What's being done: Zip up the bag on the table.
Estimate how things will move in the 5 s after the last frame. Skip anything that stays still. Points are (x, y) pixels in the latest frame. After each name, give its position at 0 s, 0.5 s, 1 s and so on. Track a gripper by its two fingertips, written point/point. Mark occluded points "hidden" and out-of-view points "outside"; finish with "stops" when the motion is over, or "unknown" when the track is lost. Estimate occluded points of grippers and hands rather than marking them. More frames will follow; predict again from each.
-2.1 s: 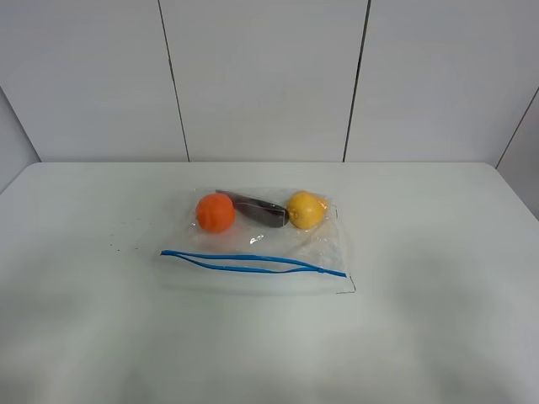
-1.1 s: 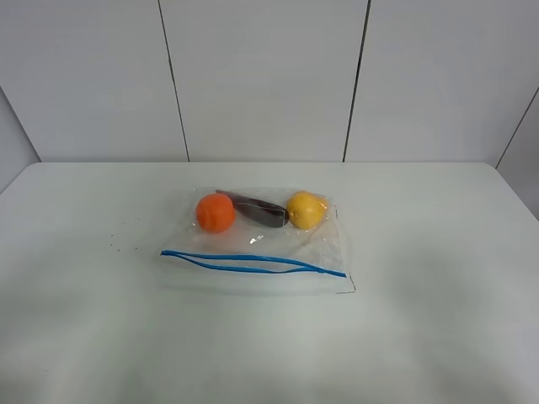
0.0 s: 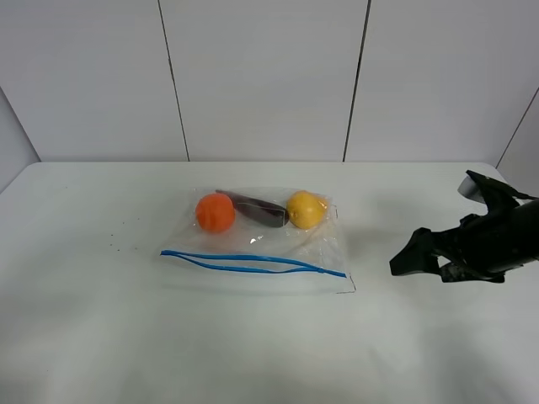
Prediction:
right gripper: (391, 268)/(441, 275) (372, 245)/(385, 266) (365, 246)/(376, 269) (359, 245)/(370, 270) (354, 249)/(362, 274) (340, 244)/(348, 272) (323, 239)/(331, 266) (315, 240)/(322, 264) (315, 241)/(322, 264) (316, 241)/(321, 261) (316, 243)/(321, 257)

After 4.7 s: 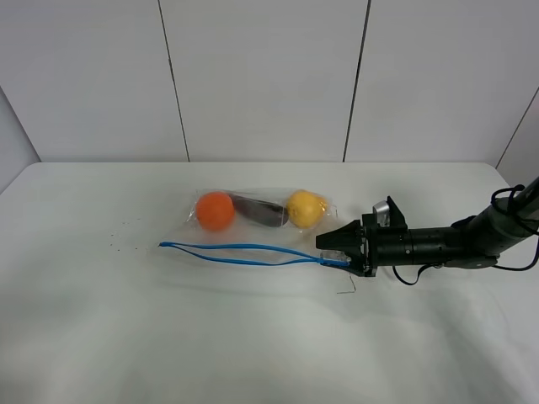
clear zip bag with blue zipper, holding fruit: (259, 227) (258, 227) (258, 227) (258, 226) (258, 226) (259, 227) (259, 226) (260, 222) (260, 218) stops
right gripper: (316, 242)/(321, 258) (316, 244)/(320, 257) (317, 246)/(320, 255) (318, 248)/(319, 253) (318, 247)/(320, 252) (321, 247)/(322, 252) (322, 243)/(324, 248) (323, 237)/(325, 242) (325, 228)/(326, 233) (327, 220)/(328, 225) (327, 220)/(328, 225)

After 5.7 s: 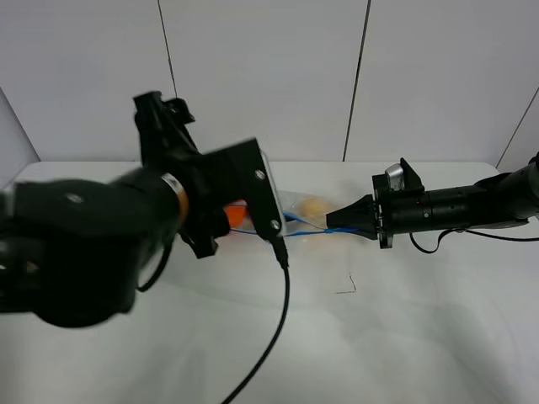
left gripper: (189, 116)/(226, 227) (275, 179)/(281, 268) (325, 192)/(326, 275) (334, 201)/(333, 272) (330, 206)/(330, 252) (327, 223)/(327, 233) (325, 226)/(325, 230) (322, 226)/(322, 229) (319, 226)/(319, 229) (297, 223)/(297, 226) (270, 220)/(270, 223)

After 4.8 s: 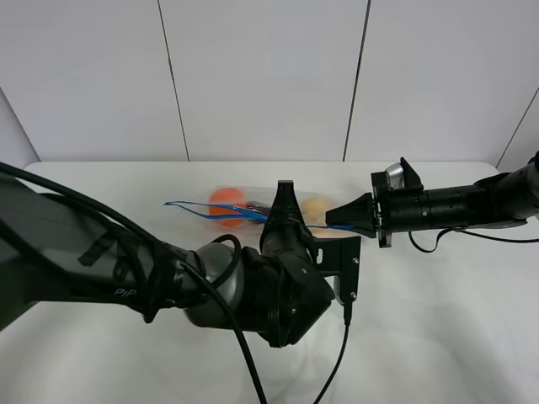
left gripper: (285, 221)/(285, 225) (254, 219)/(254, 222) (224, 216)/(224, 219) (194, 213)/(194, 216) (178, 210)/(178, 214) (170, 210)/(170, 213) (164, 199)/(167, 222) (154, 181)/(170, 239) (138, 167)/(171, 246) (102, 157)/(138, 230) (64, 163)/(80, 216)

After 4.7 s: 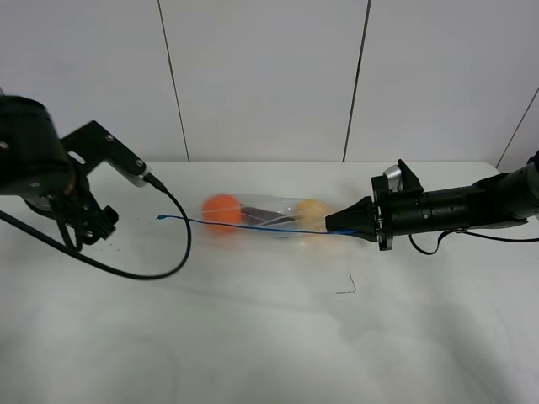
clear zip bag with blue zipper, holding fruit: (260, 217) (260, 220) (260, 221) (260, 221) (260, 221) (260, 221) (260, 221) (260, 221) (260, 221) (260, 221) (262, 229)
left gripper: (78, 153)/(115, 221) (52, 170)/(54, 212) (23, 164)/(29, 211) outside outside outside outside outside outside outside outside
right gripper: (325, 221)/(327, 226) (326, 228)/(328, 233) (327, 229)/(328, 234) (327, 229)/(328, 234) (327, 229)/(328, 234) (327, 230)/(328, 235) (327, 230)/(328, 235) (327, 230)/(328, 235) (327, 230)/(328, 235) (327, 230)/(328, 235) (333, 226)/(339, 241)

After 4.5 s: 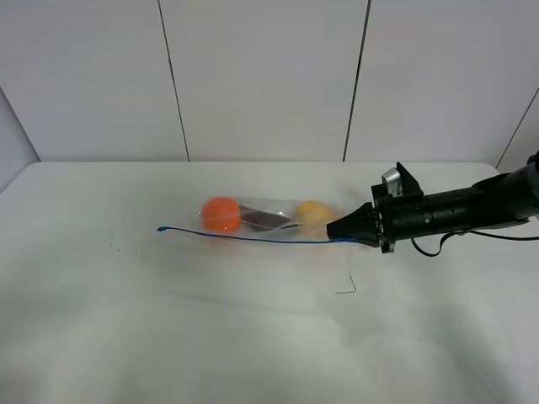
clear zip bag with blue zipper, holding fruit: (260, 221) (263, 229) (265, 237) (266, 243) stops
right gripper: (327, 230)/(328, 235) (334, 225)/(339, 241) (341, 221)/(351, 247) (367, 228)/(391, 252) (417, 245)/(465, 253) (457, 243)/(517, 241) (476, 240)/(537, 233) (478, 234)/(528, 237) (488, 258)/(523, 275) (519, 292)/(537, 307) (532, 307)/(537, 318)

